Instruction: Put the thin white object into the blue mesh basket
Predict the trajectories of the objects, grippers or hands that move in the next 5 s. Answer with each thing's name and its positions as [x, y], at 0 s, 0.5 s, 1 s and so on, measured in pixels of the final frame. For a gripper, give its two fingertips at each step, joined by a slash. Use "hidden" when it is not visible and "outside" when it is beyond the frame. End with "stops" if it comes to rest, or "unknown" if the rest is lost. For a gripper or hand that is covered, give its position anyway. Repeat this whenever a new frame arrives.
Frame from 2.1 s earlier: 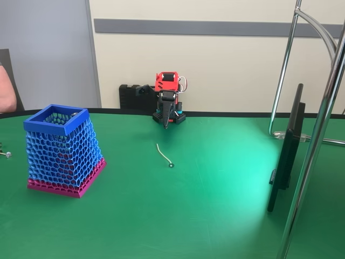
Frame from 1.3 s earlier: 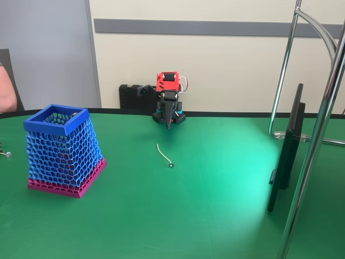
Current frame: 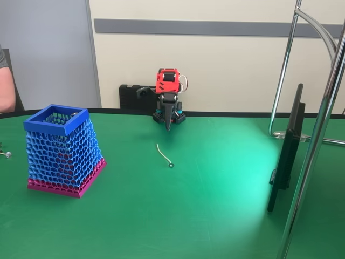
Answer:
gripper: [168, 131]/[168, 131] [167, 127]/[167, 127] [165, 132]/[165, 132] [160, 140]/[160, 140] [161, 149]/[166, 149] [167, 157]/[173, 157] [165, 161]/[172, 161] [166, 162]/[172, 162] [167, 164]/[174, 164] [167, 166]/[173, 166] [170, 167]/[171, 167]

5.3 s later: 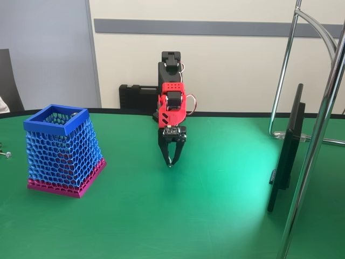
thin white cable with metal end: [168, 156] [145, 125] [110, 85] [74, 72] [52, 86] [60, 105] [72, 111] [71, 140] [67, 169] stops
gripper: [170, 167]/[171, 167] [149, 136]/[150, 136] [102, 56]/[103, 56] [65, 44]/[66, 44] [39, 57]/[40, 57] [45, 96]/[46, 96] [66, 96]/[69, 96] [75, 97]/[79, 98] [95, 90]/[101, 90] [134, 108]/[134, 108] [167, 120]/[167, 120]

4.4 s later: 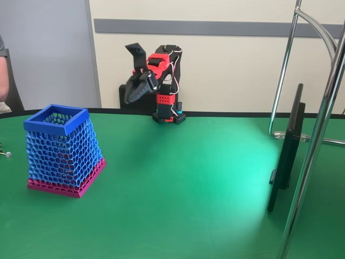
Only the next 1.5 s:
gripper: [127, 104]/[129, 104] [162, 118]/[162, 117] [168, 126]/[168, 125] [168, 129]/[168, 129]

